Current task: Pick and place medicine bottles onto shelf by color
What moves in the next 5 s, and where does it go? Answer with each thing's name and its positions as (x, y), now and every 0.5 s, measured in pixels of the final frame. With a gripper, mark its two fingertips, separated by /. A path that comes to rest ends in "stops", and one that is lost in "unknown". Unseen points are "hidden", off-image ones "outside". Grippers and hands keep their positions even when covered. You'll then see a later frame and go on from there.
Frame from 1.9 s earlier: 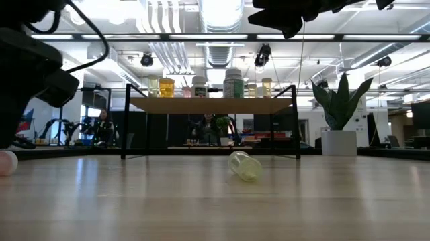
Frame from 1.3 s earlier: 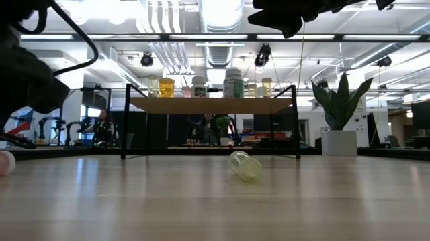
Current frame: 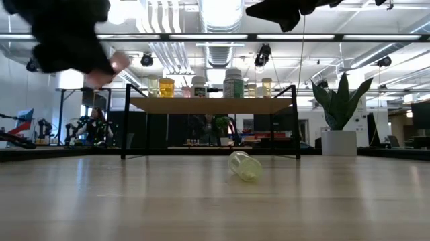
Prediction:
pink pill bottle: (107, 70) (138, 46) (168, 21) (166, 27) (167, 26) (167, 26) (167, 26) (167, 25) (167, 23) (168, 21) (169, 18)
robot's left gripper: (105, 80)/(107, 74) (155, 34)/(157, 29) (172, 29)/(173, 22) (170, 35)/(171, 30) (170, 34)/(172, 28) (171, 34)/(172, 28) (171, 34)/(172, 28) (171, 31)/(172, 25) (171, 31)/(172, 24) (172, 27)/(173, 20) (173, 24)/(173, 17)
robot's right gripper: outside/(247, 9) outside outside outside outside outside outside/(218, 3) outside/(218, 3) outside/(218, 4) outside/(218, 5) outside/(218, 10)

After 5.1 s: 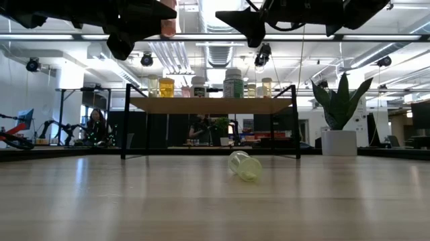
robot's right gripper: outside/(217, 11) outside/(214, 10) outside/(186, 18) outside/(184, 15) outside/(180, 14) outside/(175, 14) outside/(163, 26) outside/(158, 20) outside/(157, 19) outside/(157, 9) outside/(159, 9)

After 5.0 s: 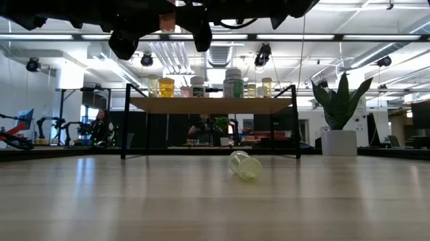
pink pill bottle: (167, 13) (168, 13) (168, 15) (175, 33) (182, 51) (189, 69) (188, 83) (188, 88) stops
robot's left gripper: (173, 18)/(172, 10) (173, 17)/(172, 9) (171, 24)/(170, 6) (150, 33)/(149, 18) (140, 37)/(138, 23) (142, 44)/(141, 31) (142, 43)/(141, 30) (142, 43)/(141, 30) (142, 43)/(141, 30) (143, 41)/(142, 28) (143, 40)/(142, 26)
robot's right gripper: outside/(159, 9) outside/(159, 5) outside/(159, 7) (161, 6)/(162, 15) (179, 34)/(181, 39) (184, 60)/(187, 63) (179, 74)/(182, 77) (182, 82)/(185, 84) (181, 83)/(187, 87) (182, 80)/(191, 86) (186, 73)/(197, 80)

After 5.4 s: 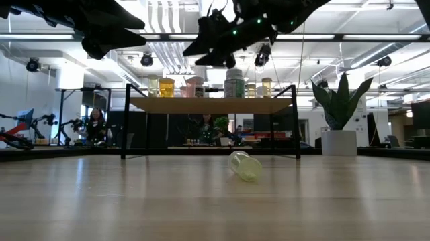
robot's left gripper: (143, 40)/(142, 26) (143, 40)/(142, 26) (138, 37)/(135, 22) (120, 44)/(115, 29) (106, 47)/(98, 32) (106, 7)/outside (94, 10)/outside (94, 11)/outside (96, 32)/(86, 15) (12, 55)/outside outside
robot's right gripper: (187, 54)/(197, 63) (189, 29)/(198, 42) (200, 7)/(205, 26) (229, 4)/(229, 26) (238, 7)/(237, 31) outside/(243, 22) outside/(243, 24) outside/(243, 24) outside/(254, 22) outside/(255, 24) (262, 4)/(256, 26)

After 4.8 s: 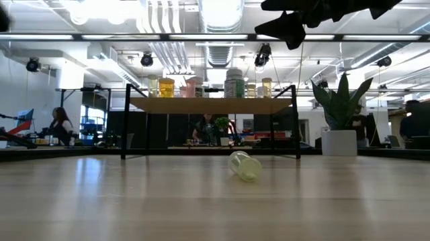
clear bottle with pink pills: hidden hidden hidden hidden hidden hidden hidden hidden hidden (140, 40) (185, 46)
robot's left gripper: outside outside outside outside outside outside outside outside outside (144, 39)/(139, 24) (179, 47)/(178, 38)
robot's right gripper: (262, 4)/(256, 26) (262, 4)/(256, 26) (262, 2)/(255, 24) outside/(254, 22) outside/(254, 22) outside/(254, 22) outside/(254, 22) outside/(254, 22) outside/(254, 22) outside/(257, 14) outside

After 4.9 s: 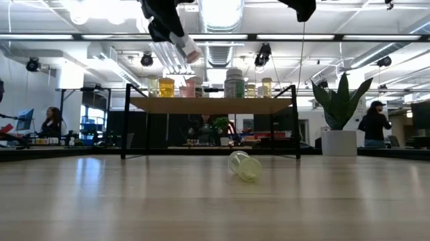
clear bottle with pink pills: (185, 46) (183, 46) (181, 47) (183, 47) (183, 45) (184, 43) (186, 39) (187, 35) (188, 34) (188, 34) (190, 37)
robot's left gripper: (179, 45)/(177, 36) (177, 47)/(176, 37) (175, 48)/(173, 38) (175, 48)/(174, 38) (177, 46)/(175, 36) (177, 44)/(176, 34) (179, 39)/(178, 29) (180, 37)/(179, 26) (181, 35)/(179, 24) stops
robot's right gripper: outside outside outside outside/(259, 1) (228, 0)/(229, 22) (200, 19)/(206, 37) (189, 32)/(199, 51) (186, 23)/(193, 44) (188, 28)/(192, 41) (188, 29)/(191, 38) (190, 34)/(193, 42)

